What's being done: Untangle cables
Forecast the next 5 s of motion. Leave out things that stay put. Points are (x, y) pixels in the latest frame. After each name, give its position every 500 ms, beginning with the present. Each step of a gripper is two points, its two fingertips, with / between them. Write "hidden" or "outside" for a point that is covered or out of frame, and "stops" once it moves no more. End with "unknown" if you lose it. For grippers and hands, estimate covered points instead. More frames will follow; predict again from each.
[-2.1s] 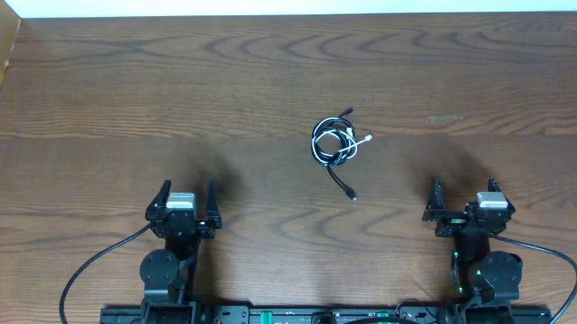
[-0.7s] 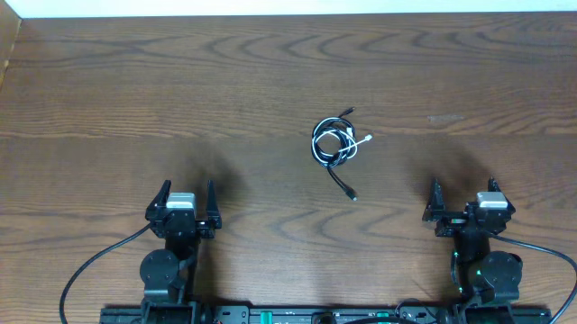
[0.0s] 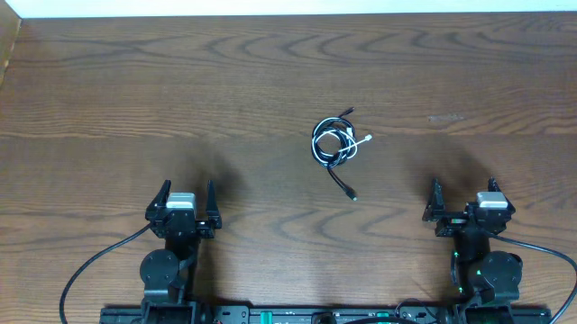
black cable with thick plug: (334, 148) (334, 148) (334, 148) (334, 148) (334, 148) (334, 148) (334, 148) (334, 148) (335, 144) (336, 138) (346, 144)
black cable with slim plug: (334, 140) (334, 140) (334, 140) (334, 140) (334, 140) (334, 140) (334, 140) (334, 140) (334, 137) (334, 134) (345, 143)
robot's left gripper: (170, 182)/(209, 184) (170, 184)/(209, 183) (176, 186)/(213, 184) (192, 185)/(227, 184) (194, 197)/(230, 193) (199, 166)/(233, 164) (250, 108)/(284, 114) (306, 130)/(332, 141) (309, 140)/(324, 146) (319, 130)/(320, 130) (340, 127)/(341, 128)
robot's right gripper: (435, 179)/(486, 180) (434, 179)/(485, 180) (431, 182)/(480, 184) (431, 175)/(480, 177) (427, 167)/(478, 165) (417, 160)/(465, 156) (414, 160)/(461, 155) (414, 160)/(461, 155) (414, 160)/(461, 155) (411, 160)/(457, 155) (388, 139)/(414, 134)

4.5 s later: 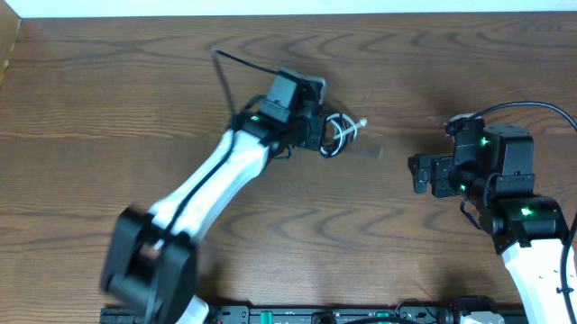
white cable: (339, 131) (346, 144) (348, 151) (341, 149) (330, 138) (335, 164) (340, 162) (340, 162) (340, 162) (351, 145) (355, 136)
black cable with thick plug: (336, 138) (346, 144) (350, 152) (343, 158) (328, 146) (342, 161) (347, 157) (347, 157) (347, 157) (355, 146) (359, 142)
black cable with slim plug: (334, 134) (345, 143) (347, 152) (338, 157) (324, 146) (340, 165) (344, 164) (344, 164) (344, 164) (354, 150) (357, 143)
robot's left gripper: (319, 130)/(320, 130) (340, 127)/(341, 128) (345, 133)/(347, 133) (284, 143)/(286, 143) (223, 108)/(225, 108) (255, 145)/(279, 142) (296, 164)/(323, 167) (326, 176)/(348, 203) (330, 179)/(347, 202) (347, 162)/(349, 163) (362, 120)/(363, 122)
robot's right gripper: (411, 160)/(457, 155) (388, 139)/(414, 134) (366, 147)/(366, 147) (412, 161)/(412, 161) (424, 158)/(424, 158) (393, 153)/(424, 155) (389, 155)/(419, 157) (397, 160)/(434, 164) (403, 159)/(441, 165) (397, 156)/(439, 162) (358, 148)/(384, 144)

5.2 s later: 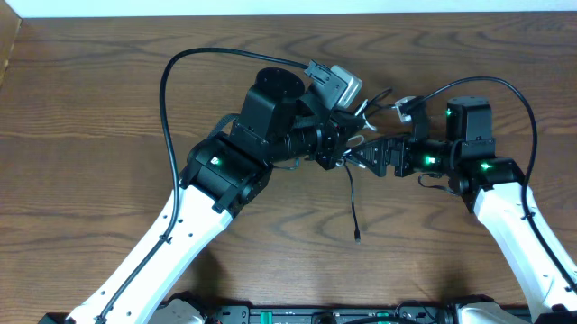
white cable: (352, 138) (351, 141) (350, 144) (366, 115) (304, 106) (368, 122) (358, 127) (348, 131) (322, 117) (307, 115) (307, 141)
black cable with thick plug: (358, 143) (357, 144) (355, 145) (377, 126) (312, 114) (376, 133) (358, 132) (340, 130) (314, 110) (303, 111) (310, 138)
black cable with slim plug: (355, 143) (354, 144) (352, 145) (373, 119) (309, 110) (373, 126) (351, 129) (329, 133) (289, 123) (281, 131) (293, 157)
robot's left gripper: (362, 120)/(363, 122) (386, 111)/(388, 112) (368, 114)/(370, 114) (382, 88)/(383, 89) (329, 73)/(329, 73) (390, 98)/(390, 99) (323, 120)/(324, 120) (276, 99)/(277, 99) (235, 82)/(237, 82) (255, 101)/(257, 101) (269, 121)/(271, 121)
robot's right gripper: (354, 151)/(377, 145) (371, 141)/(388, 140) (377, 136)/(391, 138) (358, 133)/(376, 130) (393, 136)/(418, 142) (344, 129)/(366, 121) (414, 150)/(414, 150) (414, 159)/(418, 159) (423, 159)/(431, 160) (404, 155)/(421, 157) (398, 151)/(420, 153)

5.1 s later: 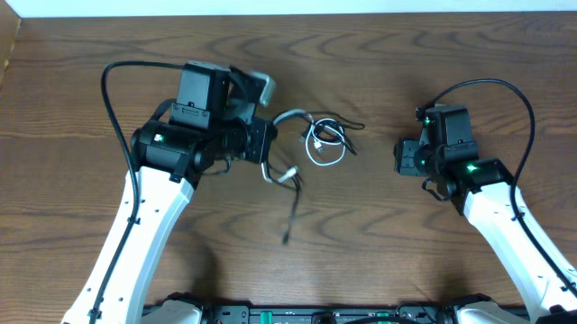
white cable: (307, 148) (298, 157) (288, 166) (288, 166) (291, 169) (299, 176) (306, 184) (314, 185) (315, 180) (308, 182) (305, 183)
black cable with thick plug: (312, 144) (304, 159) (296, 175) (296, 175) (298, 178) (304, 186) (311, 195) (316, 198) (315, 196) (310, 198) (308, 199)
black cable with slim plug: (296, 162) (289, 181) (282, 201) (282, 201) (284, 202) (289, 205) (293, 207) (292, 211) stops
robot's left gripper: (273, 131)/(275, 132) (264, 132)/(292, 145) (260, 79)/(297, 92) (299, 106)/(327, 118) (311, 131)/(334, 141) (329, 148)/(331, 148) (343, 156)/(344, 157) (354, 158)/(355, 159) (352, 162)/(353, 163) (316, 134)/(339, 147) (320, 138)/(334, 146)
robot's right gripper: (397, 149)/(421, 151) (395, 144)/(421, 146) (391, 152)/(425, 155) (391, 155)/(426, 158) (391, 157)/(425, 160) (391, 157)/(425, 160) (367, 165)/(394, 160) (363, 163)/(379, 155) (361, 152)/(361, 152) (352, 165)/(352, 165) (347, 167)/(347, 167)

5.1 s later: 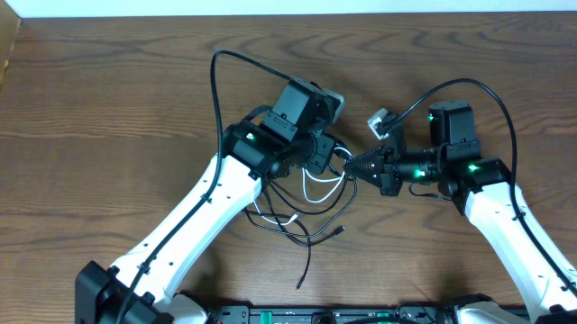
white cable: (305, 183) (305, 182) (304, 181) (300, 176) (291, 163) (292, 166) (299, 171) (301, 176) (301, 175) (300, 176) (305, 170)
black cable with thick plug: (307, 199) (307, 197) (305, 195) (300, 192) (290, 186) (290, 185) (296, 190) (299, 195) (299, 193) (297, 193) (298, 188)
black cable with slim plug: (290, 212) (289, 211) (288, 210) (285, 208) (277, 202) (278, 201) (281, 208) stops
robot's left gripper: (316, 139)/(334, 149) (328, 151)/(342, 160) (323, 149)/(339, 159) (327, 143)/(328, 144) (292, 122)/(294, 123) (302, 135)/(303, 136) (315, 143)/(316, 144) (325, 142)/(335, 149) (329, 142)/(331, 143) (318, 137)/(319, 138) (307, 138)/(309, 139)
robot's right gripper: (346, 167)/(346, 167) (345, 164)/(345, 164) (344, 162)/(344, 162) (343, 163)/(343, 163) (372, 162)/(377, 161) (343, 142)/(352, 135) (337, 150)/(337, 150) (333, 158)/(333, 158) (334, 158)/(334, 158) (334, 167)/(334, 167) (350, 157)/(350, 157)

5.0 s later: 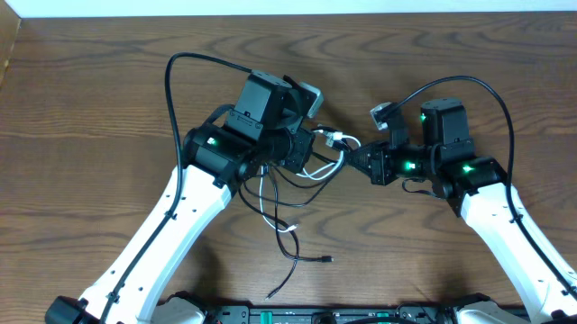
white cable: (305, 170) (289, 173) (289, 173) (293, 171) (298, 170) (297, 170) (297, 169) (302, 175) (312, 177) (333, 161) (379, 101)
black cable with thick plug: (298, 188) (289, 186) (290, 186) (293, 186) (297, 186) (295, 185) (293, 184) (298, 188) (307, 185) (320, 175) (331, 175)
robot's left gripper: (307, 138)/(309, 139) (296, 136)/(298, 137) (314, 140)/(315, 140) (314, 139)/(315, 140) (314, 137)/(315, 138) (309, 134)/(311, 135) (306, 134)/(308, 135) (316, 141)/(318, 141) (319, 143)/(329, 149) (307, 142)/(324, 153) (288, 143)/(307, 152)
robot's right gripper: (350, 157)/(350, 157) (364, 143)/(378, 141) (334, 160)/(338, 155) (356, 165)/(356, 165) (358, 158)/(382, 151) (332, 173)/(344, 159) (330, 172)/(338, 155) (331, 162)/(335, 152) (334, 157)/(334, 157) (354, 150)/(354, 150) (447, 45)/(447, 45)

